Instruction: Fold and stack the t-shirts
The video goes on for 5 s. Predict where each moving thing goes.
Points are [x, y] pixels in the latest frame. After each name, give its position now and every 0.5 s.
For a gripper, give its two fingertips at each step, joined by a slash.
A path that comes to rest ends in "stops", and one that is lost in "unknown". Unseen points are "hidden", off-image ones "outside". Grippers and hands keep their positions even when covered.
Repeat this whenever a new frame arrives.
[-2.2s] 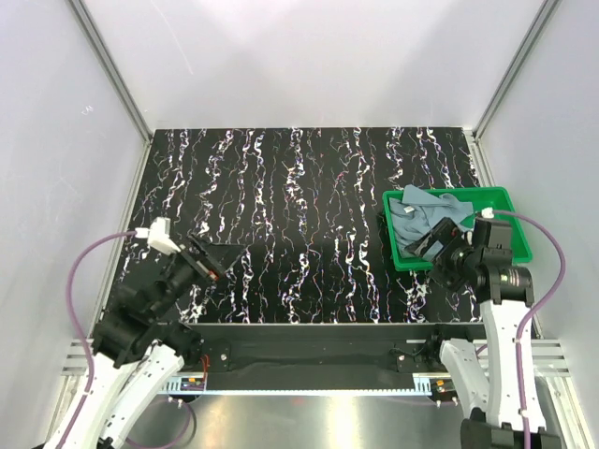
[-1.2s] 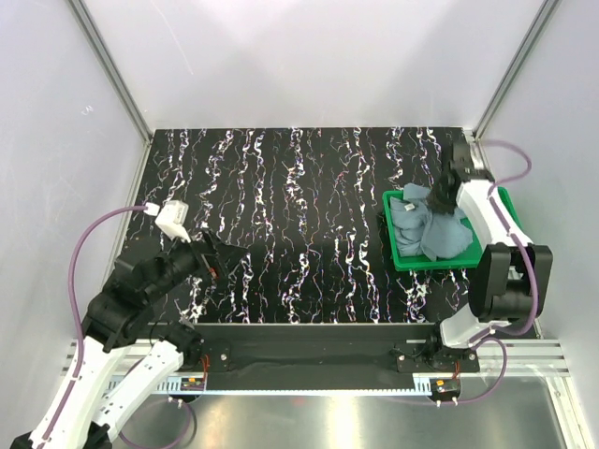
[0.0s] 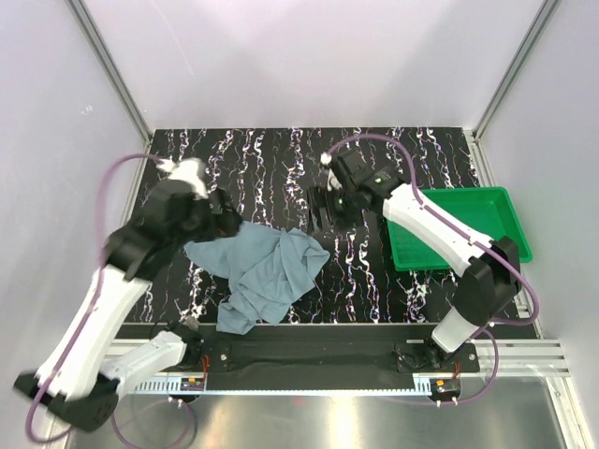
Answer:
blue-grey t-shirt: [253, 264] [253, 264] [253, 264] [248, 264] [242, 264] [231, 254] [211, 227] [253, 215] [265, 223] [270, 225] [270, 217]
robot's left gripper: [211, 223]/[242, 219] [228, 298]/[246, 283] [237, 321]/[243, 307] [237, 308]/[238, 307] [235, 305]/[235, 304] [149, 201]/[149, 201] [66, 80]/[67, 80] [259, 98]/[281, 93] [211, 161]/[234, 151] [203, 264]/[216, 253] [200, 246]/[210, 239]
robot's right gripper: [309, 233]/[335, 230] [292, 277]/[304, 272] [273, 296]/[285, 290] [259, 289]/[271, 283] [262, 292]/[263, 292] [248, 264]/[248, 264] [262, 244]/[262, 244] [333, 196]/[347, 201] [330, 230]/[351, 231] [330, 247]/[347, 245] [350, 252]/[361, 251]

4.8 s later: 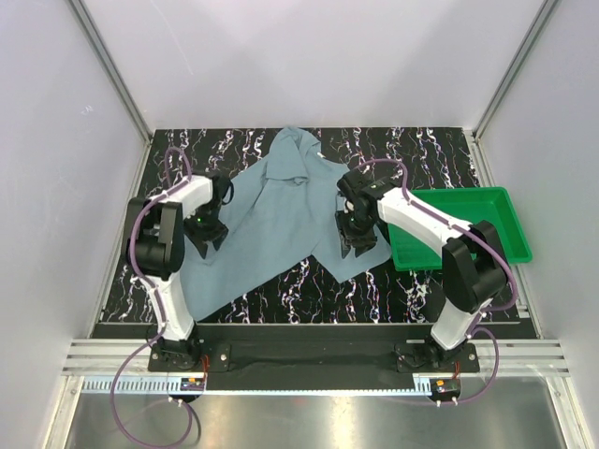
blue-grey t-shirt: [270, 225] [271, 199] [271, 199] [271, 199] [271, 199] [271, 199] [270, 200] [270, 200] [270, 200] [272, 193] [266, 173]
robot's left gripper: [203, 256]/[215, 248] [190, 201]/[203, 194] [164, 247]/[183, 232] [164, 283]/[176, 262] [165, 288]/[176, 268] [159, 285]/[170, 265] [150, 283]/[157, 264] [157, 273]/[163, 257] [156, 264]/[161, 251] [155, 252]/[155, 252] [86, 154]/[86, 154]
robot's right gripper: [344, 256]/[356, 255] [350, 243]/[364, 243] [346, 271]/[362, 273] [346, 275]/[356, 279] [342, 272]/[349, 275] [346, 278]/[346, 278] [347, 265]/[347, 265] [347, 267]/[347, 267] [348, 268]/[348, 268] [352, 260]/[352, 260] [381, 120]/[381, 120]

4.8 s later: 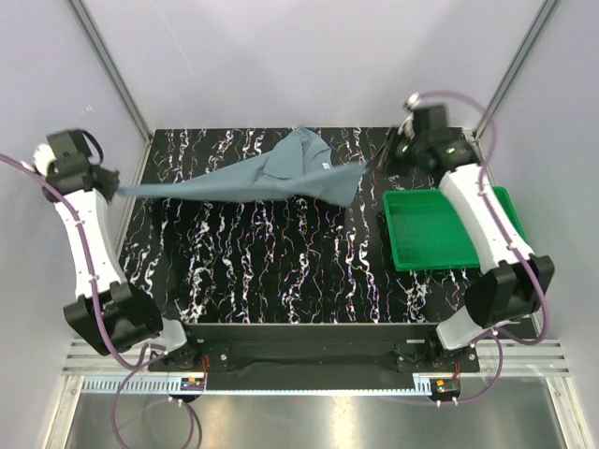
blue-grey t-shirt: [276, 177] [244, 164] [315, 218] [309, 249] [301, 279] [282, 247] [266, 240] [275, 213] [267, 168] [244, 113] [293, 179]
robot's left gripper: [112, 190]/[112, 190] [40, 98]/[40, 98] [6, 117]/[6, 117] outside outside [19, 135]/[19, 135] [136, 186]/[136, 186] [166, 168]/[166, 168] [104, 88]/[104, 88] [1, 16]/[1, 16] outside
robot's right gripper: [367, 168]/[367, 168] [446, 64]/[446, 64] outside [573, 53]/[573, 53] outside [476, 4]/[476, 4] [358, 96]/[358, 96] [362, 98]/[362, 98] [402, 19]/[402, 19] outside outside

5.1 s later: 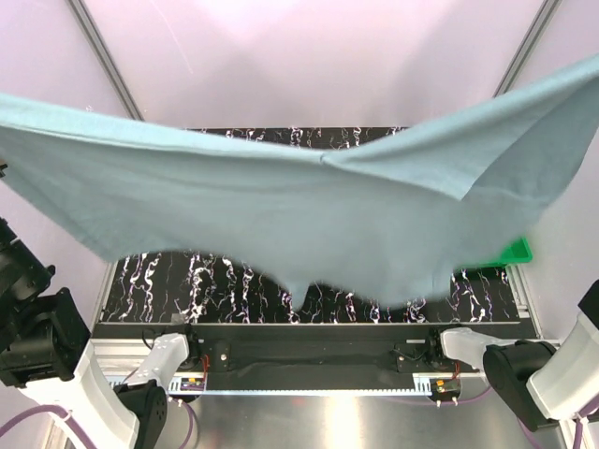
blue-grey t-shirt: [307, 198] [277, 209] [264, 134] [246, 75] [281, 187] [281, 236] [280, 235] [279, 231] [279, 230] [279, 234] [279, 236]
robot's left gripper: outside [25, 55]/[25, 55] [82, 41]/[82, 41] [18, 49]/[18, 49] outside [106, 141]/[106, 141] [160, 180]/[160, 180] [158, 167]/[158, 167] [159, 167]/[159, 167] [164, 179]/[164, 179] [166, 188]/[166, 188]
robot's right gripper: outside outside outside outside outside [415, 40]/[415, 40] [360, 116]/[360, 116] [352, 96]/[352, 96] [351, 127]/[351, 127] [356, 136]/[356, 136] [355, 171]/[355, 171]

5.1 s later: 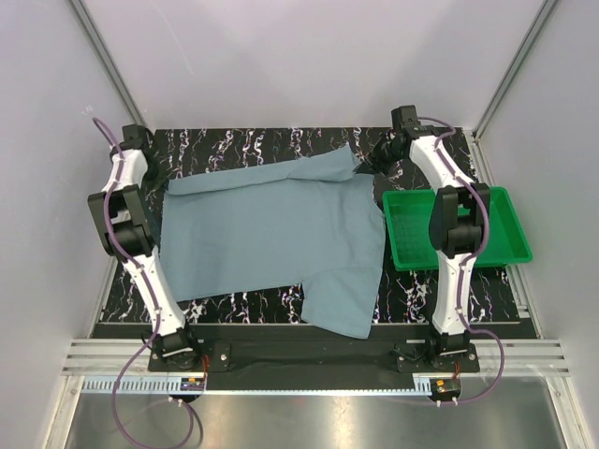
robot's left gripper: [164, 190]/[164, 190] [160, 191]/[160, 191] [165, 207]/[165, 207] [163, 206]/[163, 206] [164, 216]/[168, 212] [163, 208]/[172, 200] [160, 196]/[166, 189] [167, 206]/[171, 201] [167, 211]/[171, 206] stops
robot's right gripper: [356, 172]/[356, 172] [357, 163]/[357, 163] [358, 182]/[358, 182] [360, 173]/[360, 173] [360, 179]/[363, 182] [355, 167]/[366, 174] [354, 164]/[365, 171] [351, 156]/[362, 164] [347, 156]/[357, 164] [356, 163]/[356, 163] [361, 158]/[373, 166]

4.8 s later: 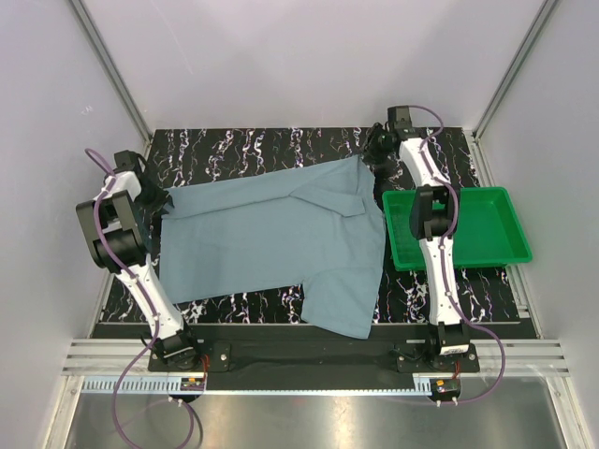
robot's left gripper: [167, 212]/[171, 207] [165, 210]/[172, 203] [181, 221]/[188, 214] [182, 223]/[189, 216] [183, 225]/[190, 219] [184, 230]/[191, 223] stops
robot's right gripper: [356, 154]/[364, 160] [342, 181]/[358, 184] [313, 208]/[321, 207] [317, 210]/[327, 209] [323, 186]/[333, 187] [327, 176]/[339, 177] [324, 207]/[332, 207] [319, 199]/[329, 199] [320, 182]/[331, 182] [329, 185]/[329, 185] [324, 179]/[324, 179]

